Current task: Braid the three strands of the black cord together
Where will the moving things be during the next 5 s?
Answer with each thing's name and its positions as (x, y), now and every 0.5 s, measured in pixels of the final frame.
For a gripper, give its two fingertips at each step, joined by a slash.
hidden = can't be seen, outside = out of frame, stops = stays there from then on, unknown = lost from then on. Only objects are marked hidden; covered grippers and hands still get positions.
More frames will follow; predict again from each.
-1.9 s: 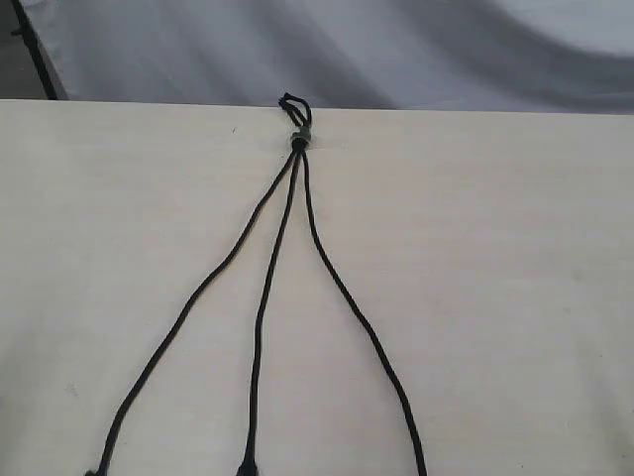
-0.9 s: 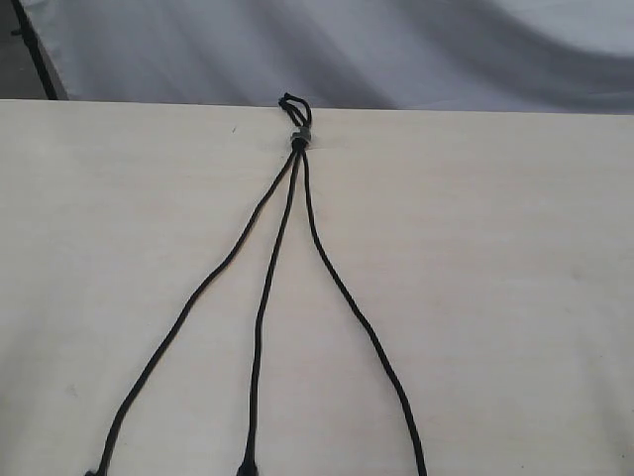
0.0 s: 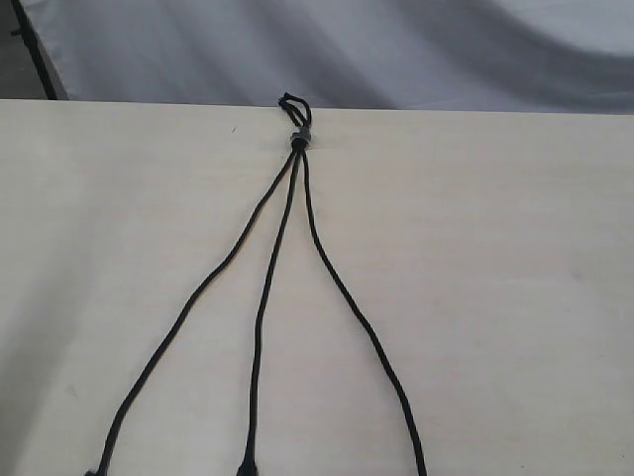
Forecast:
black three-strand cord: (271, 297) (271, 297) (273, 297) (274, 297) (283, 286) (291, 280) (275, 287) (262, 275) (287, 257) (299, 261) (297, 273)
robot's right gripper: outside (332, 244)/(333, 243) (225, 340)/(255, 319) (238, 372)/(272, 345) (263, 321)/(264, 319) (392, 278)/(394, 277) (343, 351)/(344, 350) (269, 280)/(271, 278) (484, 96)/(486, 95) (501, 238)/(503, 237) (468, 269)/(533, 257)

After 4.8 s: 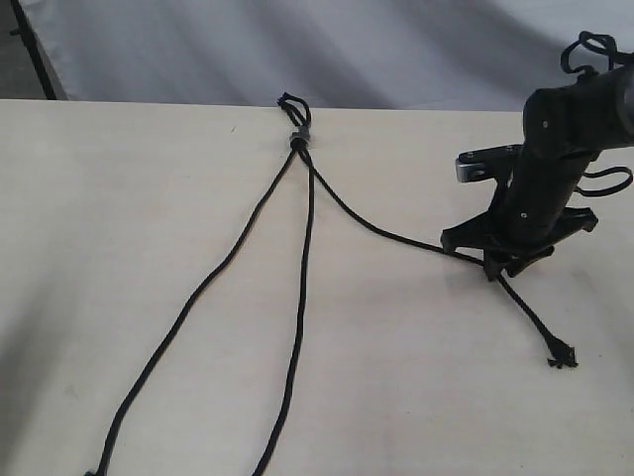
black three-strand cord: (297, 273) (296, 273) (294, 273) (290, 269) (274, 250) (274, 264) (282, 264) (289, 264) (295, 265) (293, 269) (291, 271)
robot's left gripper: outside (76, 219)/(79, 219) (278, 347)/(315, 372) (294, 380)/(296, 382) (161, 208)/(162, 210) (149, 300)/(150, 301) (293, 393)/(295, 394) (185, 253)/(187, 254) (104, 245)/(106, 246) (87, 278)/(89, 279) (70, 296)/(123, 308)
robot's right gripper: (487, 276)/(512, 272) (479, 161)/(560, 146) (493, 140)/(580, 119) (493, 140)/(581, 118) (491, 143)/(577, 121) (485, 153)/(568, 130) (484, 150)/(567, 127) (485, 150)/(568, 126) (485, 150)/(568, 126) (485, 150)/(568, 126) (481, 151)/(565, 131)

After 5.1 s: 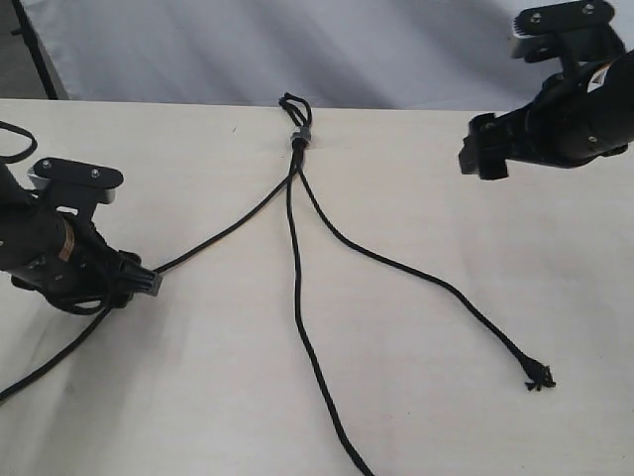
black three-strand cord: (290, 272) (289, 273) (295, 267) (302, 258) (304, 256) (286, 271) (284, 257) (290, 257) (294, 262) stops
robot's left gripper: (68, 281)/(128, 295) (75, 139)/(79, 140) (77, 139)/(77, 139) (76, 139)/(77, 139) (75, 141)/(76, 141) (74, 141)/(75, 141) (73, 143)/(74, 143) (73, 143)/(74, 143) (74, 143)/(74, 143) (188, 187)/(188, 187) (292, 310)/(329, 340)
robot's right gripper: (460, 168)/(541, 150) (280, 386)/(337, 322) (315, 382)/(335, 362) (363, 264)/(364, 262) (414, 257)/(415, 255) (333, 384)/(334, 382) (378, 209)/(379, 206) (456, 216)/(457, 215) (466, 281)/(467, 280) (434, 201)/(496, 153) (506, 123)/(591, 85)

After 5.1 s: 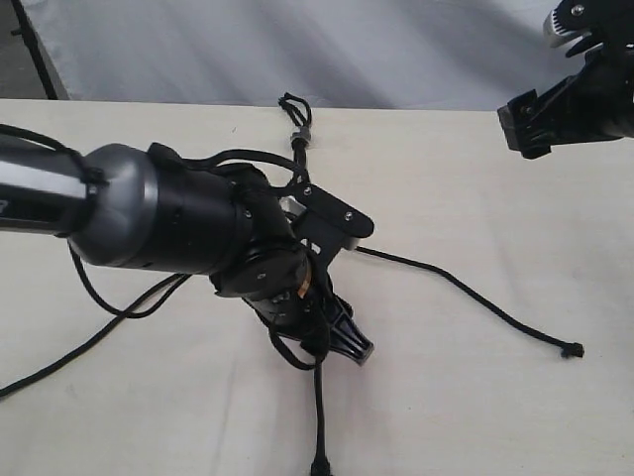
black three-strand cord: (295, 265) (279, 260) (263, 255) (286, 265) (320, 280) (327, 283) (323, 280) (309, 268) (296, 266) stops
robot's left gripper: (290, 318)/(333, 351) (311, 352)/(314, 354) (157, 261)/(159, 262) (287, 364)/(288, 365) (217, 239)/(219, 240) (280, 324)/(301, 340) (300, 372)/(306, 378) (205, 249)/(207, 250) (143, 289)/(146, 290) (128, 252)/(175, 270) (109, 131)/(109, 131)
robot's right gripper: (506, 118)/(591, 79) (505, 113)/(591, 75) (505, 112)/(591, 74) (504, 107)/(590, 70) (504, 107)/(590, 70) (504, 106)/(590, 71) (503, 105)/(590, 72) (503, 105)/(590, 71) (503, 104)/(590, 71) (462, 131)/(546, 101) (251, 359)/(310, 295)

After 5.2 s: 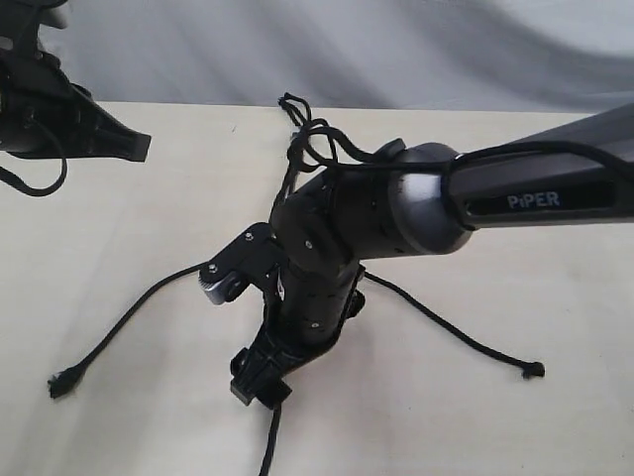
black three-strand cord: (292, 270) (301, 268) (309, 266) (302, 269) (279, 276) (286, 275) (286, 278) (286, 278) (286, 278) (276, 271) (271, 268)
robot's left gripper: (108, 130)/(109, 130) (108, 130)/(108, 130) (107, 131)/(107, 131) (107, 131)/(107, 131) (106, 132)/(106, 132) (105, 133)/(105, 133) (105, 133)/(106, 133) (220, 246)/(220, 246) (251, 370)/(287, 402) (259, 345)/(261, 347) (169, 287)/(171, 289)
robot's right gripper: (263, 396)/(320, 333) (297, 356)/(298, 354) (382, 242)/(383, 241) (336, 351)/(337, 349) (322, 284)/(323, 282) (396, 283)/(397, 282) (379, 305)/(401, 287) (386, 164)/(456, 118) (459, 123)/(548, 81) stops

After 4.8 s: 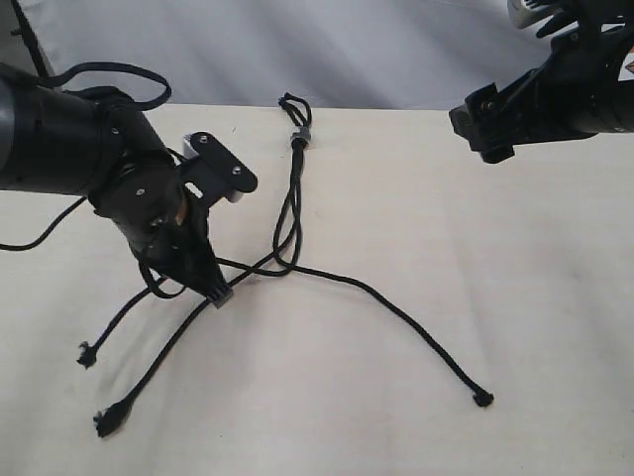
black three-strand cord: (268, 264) (274, 274) (300, 279) (297, 282) (294, 283) (294, 284) (293, 285) (293, 285) (296, 273) (301, 274) (285, 280)
robot's left gripper: (183, 272)/(184, 274) (181, 321)/(183, 323) (280, 336)/(281, 337) (201, 322)/(202, 323) (181, 321)/(213, 345) (160, 256)/(189, 272) (71, 141)/(72, 141) stops
robot's right gripper: (459, 121)/(548, 79) (458, 117)/(548, 75) (455, 118)/(544, 77) (454, 118)/(543, 77) (452, 126)/(541, 90) (361, 218)/(439, 161) (249, 388)/(308, 305) (275, 427)/(311, 372) (332, 288)/(333, 285) (371, 289)/(372, 287) (323, 368)/(323, 365)

